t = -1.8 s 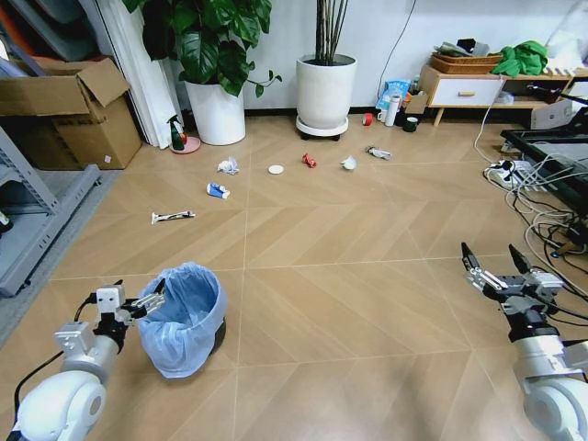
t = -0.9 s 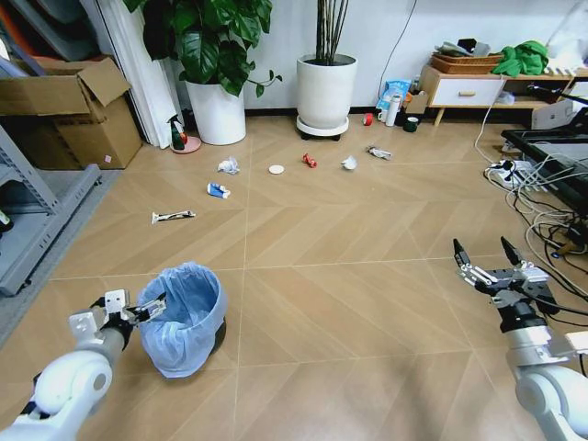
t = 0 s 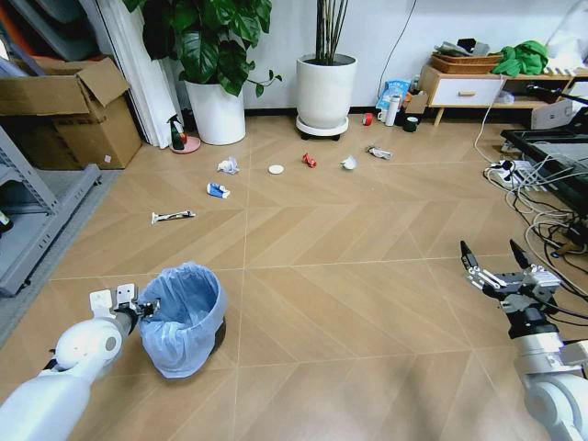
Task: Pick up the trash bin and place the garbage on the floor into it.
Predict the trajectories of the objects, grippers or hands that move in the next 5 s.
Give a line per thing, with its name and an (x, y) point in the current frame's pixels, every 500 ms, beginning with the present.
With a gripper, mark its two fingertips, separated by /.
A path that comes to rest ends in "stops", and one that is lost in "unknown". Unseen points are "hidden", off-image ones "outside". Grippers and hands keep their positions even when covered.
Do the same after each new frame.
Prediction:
trash bin with blue liner: (183, 320) (184, 320) (172, 310) (159, 299) (161, 302) (163, 302) (165, 303) stops
long black and white wrapper: (173, 217) (173, 217) (173, 217) (171, 220) (167, 228) hidden hidden hidden (204, 302) (225, 341) (243, 377)
blue and white packet: (218, 191) (218, 191) (218, 191) (217, 194) (215, 205) (214, 215) (224, 226) (239, 239) (257, 259) (281, 287) (302, 314)
crumpled white paper: (228, 166) (228, 166) (228, 166) (227, 169) (225, 177) (226, 186) (235, 194) (249, 203) (266, 219) (287, 240) (306, 260)
robot's left gripper: (142, 304)/(158, 301) (148, 306)/(149, 306) (143, 287)/(144, 287) (116, 290)/(116, 290) (120, 291)/(121, 291) (122, 290)/(122, 290) (126, 290)/(126, 290) stops
robot's right gripper: (508, 242)/(466, 245) (511, 245)/(468, 247) (517, 270)/(471, 270) (506, 285)/(463, 285) (504, 283)/(461, 284) (501, 280)/(458, 282) stops

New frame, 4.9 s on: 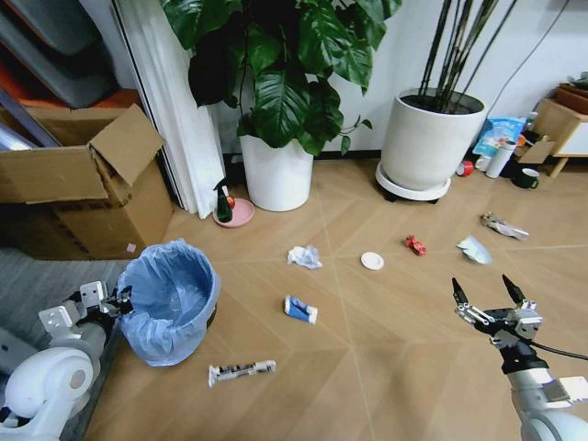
trash bin with blue liner: (169, 302) (170, 304) (171, 305) (161, 304) (163, 314) (167, 313) (158, 294) (146, 300) (136, 313) (133, 319) (131, 319)
long black and white wrapper: (242, 371) (250, 401) (258, 430) (260, 436) (263, 436) (272, 436) stops
blue and white packet: (300, 310) (311, 332) (321, 354) (323, 358) (326, 359) (334, 359) stops
crumpled white paper: (304, 257) (313, 273) (322, 289) (323, 292) (326, 292) (332, 293) stops
robot's left gripper: (129, 289)/(129, 289) (131, 289)/(131, 289) (131, 290)/(131, 289) (125, 285)/(126, 285) (121, 295)/(122, 295) (128, 298)/(128, 298) (109, 264)/(109, 264) (102, 279)/(102, 279) (88, 294)/(89, 294) (83, 301)/(83, 301) (80, 300)/(81, 300)
robot's right gripper: (500, 277)/(457, 281) (495, 275)/(452, 281) (470, 274)/(431, 283) (456, 274)/(422, 281) (436, 281)/(403, 289) (436, 279)/(403, 288) (427, 270)/(397, 274) (408, 263)/(381, 274) (367, 276)/(359, 301) (340, 315)/(349, 345) (317, 347)/(325, 377)

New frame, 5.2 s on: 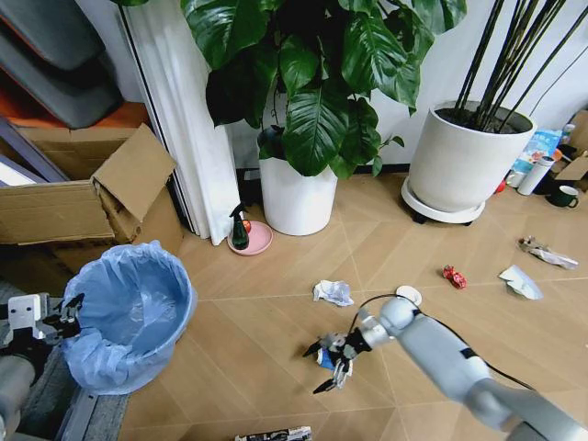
trash bin with blue liner: (130, 318) (127, 317) (126, 312) (128, 307) (127, 304) (127, 304) (128, 304) (141, 311) (163, 322) (182, 329) (192, 323)
long black and white wrapper: (274, 436) (274, 436) (274, 436) (274, 436) (274, 436) (274, 436) (275, 436) (285, 390) (302, 313) (310, 255) (278, 278)
robot's left gripper: (79, 298)/(79, 298) (76, 297)/(77, 297) (75, 293)/(75, 293) (77, 289)/(78, 289) (77, 285)/(77, 285) (73, 286)/(73, 286) (76, 286)/(76, 286) (84, 286)/(84, 286) (106, 283)/(106, 283) (160, 301)/(160, 301) (176, 288)/(176, 288)
robot's right gripper: (304, 361)/(315, 392) (295, 384)/(311, 415) (295, 404)/(311, 437) (294, 414)/outside (290, 421)/outside (290, 430)/outside (304, 439)/outside (298, 399)/(298, 399) (314, 316)/(314, 317) (311, 259)/(311, 259) (223, 267)/(223, 267)

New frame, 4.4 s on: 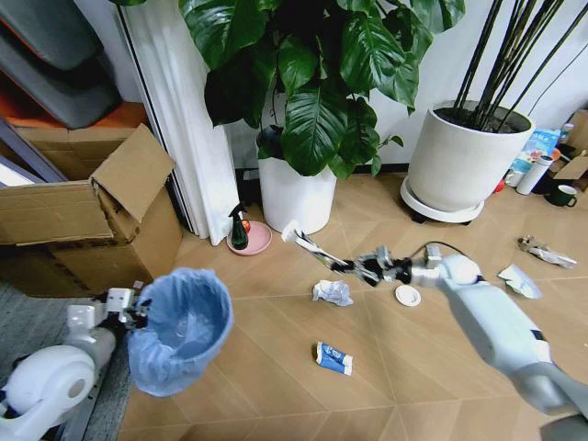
trash bin with blue liner: (180, 331) (190, 324) (200, 318) (207, 312) (203, 309) (199, 306) (197, 305) (196, 305) (198, 310) (198, 316) (202, 318)
long black and white wrapper: (316, 251) (284, 273) (252, 296) (226, 313) (223, 309) (219, 305) (217, 304) (216, 304) (218, 309) (217, 316) (221, 317)
blue and white packet: (335, 359) (335, 359) (335, 359) (335, 359) (335, 359) (335, 359) (335, 359) (336, 361) (338, 356) (322, 301) (293, 281)
robot's left gripper: (153, 303)/(154, 303) (172, 287)/(173, 287) (181, 287)/(181, 287) (170, 281)/(171, 281) (163, 273)/(163, 273) (165, 277)/(165, 277) (164, 277)/(164, 277) (162, 278)/(162, 278) (163, 279)/(163, 279) (168, 289)/(168, 289) (176, 291)/(176, 291)
robot's right gripper: (327, 264)/(327, 264) (229, 262)/(229, 262) (218, 281)/(218, 290) (243, 255)/(241, 281) (340, 297)/(333, 321) (349, 347)/(342, 375) (335, 340)/(326, 366) (333, 348)/(330, 360) (335, 357)/(335, 357) (327, 300)/(327, 300) (255, 248)/(254, 248)

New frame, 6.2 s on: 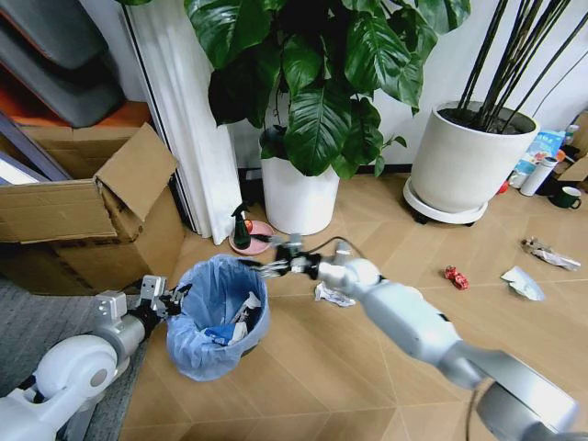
trash bin with blue liner: (219, 317) (221, 311) (222, 308) (222, 307) (221, 304) (221, 300) (221, 299) (226, 304) (233, 308) (247, 304) (246, 302)
long black and white wrapper: (241, 315) (244, 308) (245, 304) (245, 303) (244, 300) (243, 297) (243, 295) (247, 301) (252, 305) (264, 301) (265, 299)
blue and white packet: (226, 333) (230, 328) (231, 325) (231, 324) (231, 322) (231, 318) (231, 316) (234, 321) (240, 323) (252, 319) (252, 317)
crumpled white paper: (334, 293) (334, 293) (334, 293) (334, 293) (334, 293) (334, 293) (333, 294) (312, 266) (288, 247) (258, 266) (256, 293)
robot's left gripper: (189, 286)/(189, 286) (191, 281)/(191, 281) (192, 279)/(192, 279) (192, 279)/(192, 279) (191, 275)/(191, 275) (191, 272)/(191, 272) (191, 270)/(191, 270) (188, 276)/(188, 276) (205, 280)/(206, 280) (219, 274)/(219, 274) (219, 272)/(219, 272)
robot's right gripper: (255, 237)/(248, 259) (360, 249)/(342, 265) (379, 272)/(359, 285) (358, 277)/(340, 289) (356, 281)/(338, 291) (345, 287)/(338, 291) (344, 287)/(344, 287) (332, 266)/(332, 266) (309, 229)/(309, 229) (278, 246)/(278, 246) (279, 246)/(275, 262)

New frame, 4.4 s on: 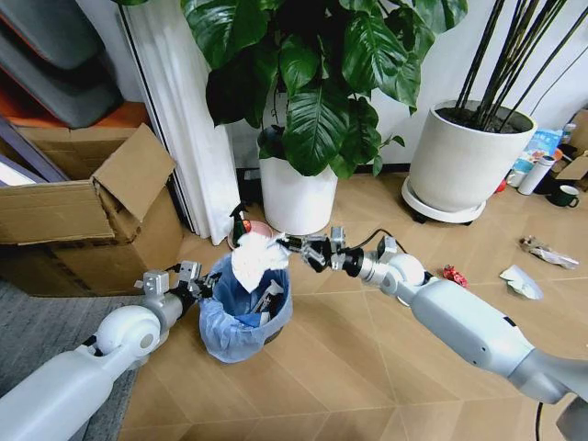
trash bin with blue liner: (246, 305) (248, 300) (240, 308) (232, 315) (226, 325) (227, 329) stops
long black and white wrapper: (264, 302) (266, 298) (259, 303) (252, 308) (247, 316) (248, 320) stops
blue and white packet: (252, 320) (254, 316) (246, 322) (238, 329) (233, 338) stops
crumpled white paper: (258, 259) (258, 291) (246, 300) (233, 309) (226, 320) stops
robot's left gripper: (219, 275)/(219, 275) (220, 271)/(220, 271) (203, 279)/(203, 279) (200, 281)/(200, 281) (196, 296)/(196, 296) stops
robot's right gripper: (279, 240)/(279, 241) (278, 249)/(275, 262) (354, 222)/(333, 233) (433, 255)/(405, 257) (444, 265)/(416, 267) (441, 268)/(414, 270) (441, 270)/(414, 272) (440, 271)/(413, 273) (439, 271)/(412, 273) stops

